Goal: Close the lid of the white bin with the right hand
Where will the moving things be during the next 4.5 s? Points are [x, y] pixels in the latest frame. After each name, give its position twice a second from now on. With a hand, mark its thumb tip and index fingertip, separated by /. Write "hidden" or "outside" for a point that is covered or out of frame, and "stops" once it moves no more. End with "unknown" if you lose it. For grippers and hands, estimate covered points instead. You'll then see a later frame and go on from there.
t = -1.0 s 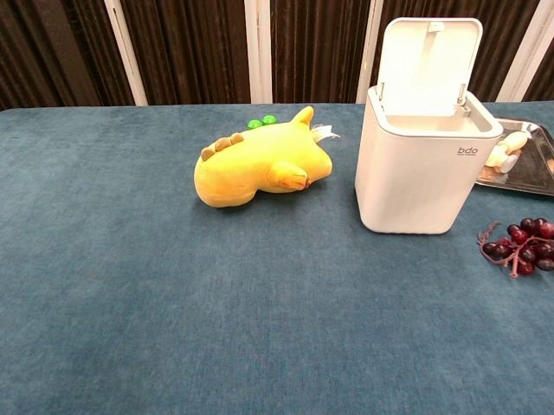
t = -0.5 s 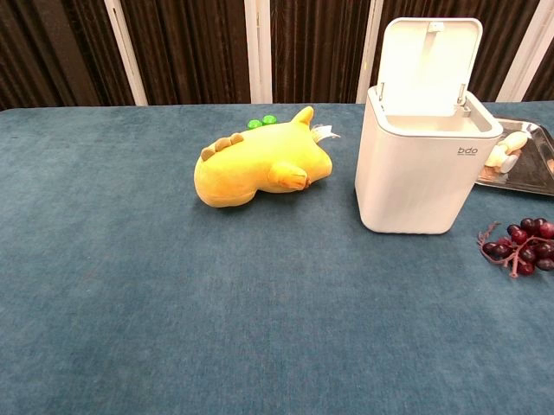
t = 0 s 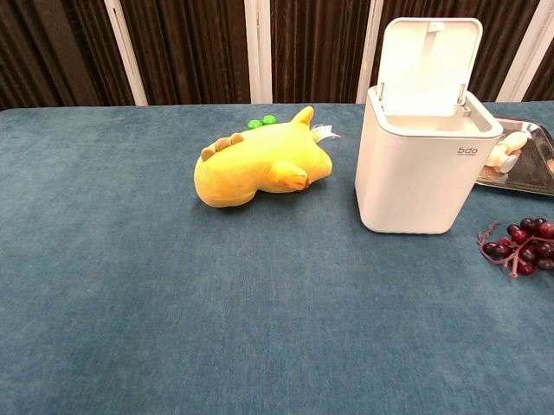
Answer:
white bin lid: [428, 67] [428, 67] [428, 67] [426, 67] [429, 70] [429, 83] [431, 104] [432, 110] stops
right robot hand: outside outside [537, 57]/[436, 9] [532, 65]/[429, 16] [538, 81]/[431, 32] [546, 105]/[419, 64] [552, 147]/[430, 108] [552, 166]/[437, 124] [551, 109]/[445, 67] outside

